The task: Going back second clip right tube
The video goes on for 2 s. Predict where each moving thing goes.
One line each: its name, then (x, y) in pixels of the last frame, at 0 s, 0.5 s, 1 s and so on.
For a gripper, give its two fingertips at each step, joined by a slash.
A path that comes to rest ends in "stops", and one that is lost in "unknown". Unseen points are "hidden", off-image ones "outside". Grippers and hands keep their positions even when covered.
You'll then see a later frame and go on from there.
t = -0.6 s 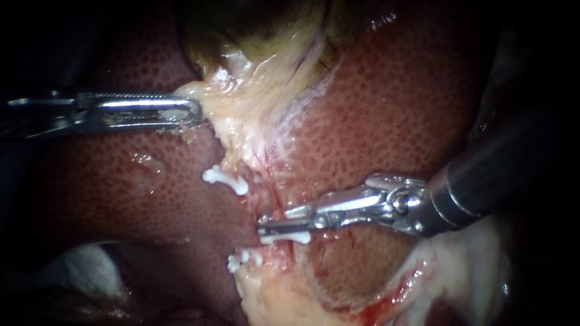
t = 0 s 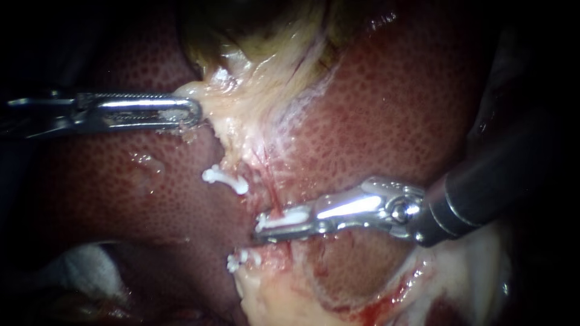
green gallbladder with pale neck: (257, 65) (257, 65) (257, 65) (261, 64) (271, 62)
left gripper: (199, 107)/(200, 116) (199, 107)/(200, 116) (199, 107)/(200, 116) (212, 112)/(213, 122) (246, 125)/(246, 136)
right gripper: (260, 219)/(254, 238) (289, 199)/(287, 229) (317, 179)/(320, 219) (337, 167)/(342, 214) (343, 167)/(347, 215)

